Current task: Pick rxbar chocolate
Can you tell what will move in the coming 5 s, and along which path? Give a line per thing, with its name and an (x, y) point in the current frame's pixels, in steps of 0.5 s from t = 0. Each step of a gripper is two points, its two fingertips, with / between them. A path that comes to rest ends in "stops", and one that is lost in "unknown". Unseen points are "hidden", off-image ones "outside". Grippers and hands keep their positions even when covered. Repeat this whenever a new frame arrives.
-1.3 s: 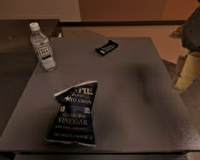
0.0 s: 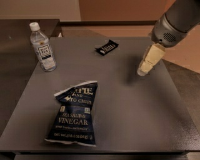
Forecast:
black rxbar chocolate bar: (107, 48) (107, 48) (107, 48) (107, 48) (107, 48) (107, 48) (107, 47) (106, 47) (100, 48) (99, 44) (99, 33)
robot gripper: (140, 74)/(150, 35) (129, 68)/(139, 38) (118, 62)/(129, 40) (109, 57)/(120, 41) (104, 54)/(114, 42) (103, 54)/(112, 43) (103, 52)/(109, 45) (104, 51)/(107, 46) (106, 47)/(106, 44) (105, 42)/(105, 39) (107, 30)/(106, 28)

